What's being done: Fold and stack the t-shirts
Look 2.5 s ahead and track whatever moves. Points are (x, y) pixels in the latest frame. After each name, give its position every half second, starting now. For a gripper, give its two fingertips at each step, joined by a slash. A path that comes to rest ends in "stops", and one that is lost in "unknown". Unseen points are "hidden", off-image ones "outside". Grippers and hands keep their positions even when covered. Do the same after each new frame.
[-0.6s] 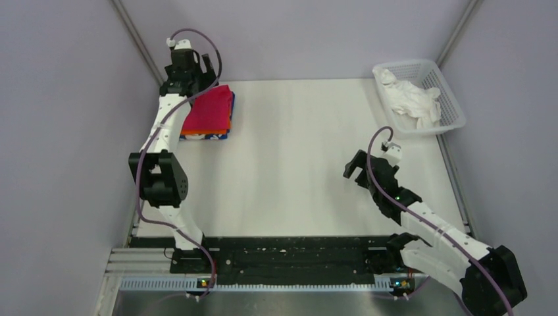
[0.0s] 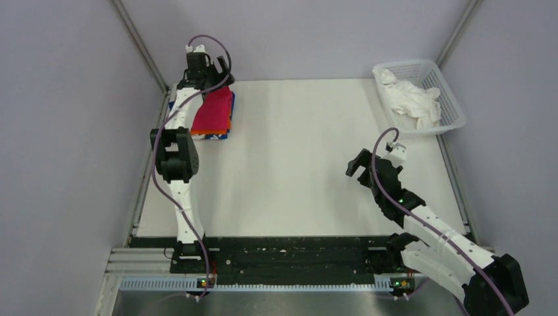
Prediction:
robot's left gripper: (214, 87)/(232, 79) (222, 85)/(239, 76) (228, 90)/(243, 81) (218, 81)/(237, 71) (234, 163)/(255, 157) unknown

